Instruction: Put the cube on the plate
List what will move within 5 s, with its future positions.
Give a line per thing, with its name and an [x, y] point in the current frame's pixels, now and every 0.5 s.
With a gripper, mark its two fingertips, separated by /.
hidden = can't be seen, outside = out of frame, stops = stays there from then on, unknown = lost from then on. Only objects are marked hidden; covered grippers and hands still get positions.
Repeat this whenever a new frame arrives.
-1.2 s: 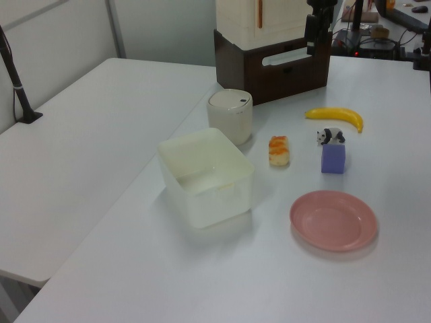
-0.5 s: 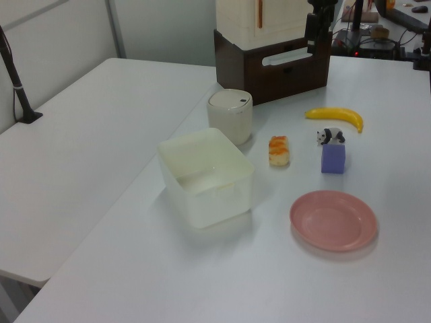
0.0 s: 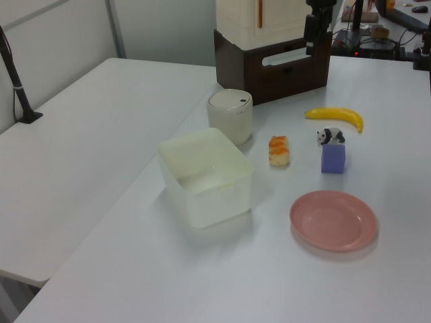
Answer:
purple cube: [333, 159] [333, 159] [333, 159] [333, 159] [333, 159] [332, 158] [329, 153] [334, 162] [344, 199] [343, 213] [346, 212]
gripper: [321, 43]/[310, 55] [312, 56]/[305, 69] [329, 87]/[325, 102] [342, 122]/[342, 138] [343, 141]/[344, 158] [338, 150]/[339, 165] [332, 139]/[333, 150] [336, 156]/[341, 170] [348, 186]/[357, 202] [338, 189]/[350, 215] [314, 118]/[316, 138]

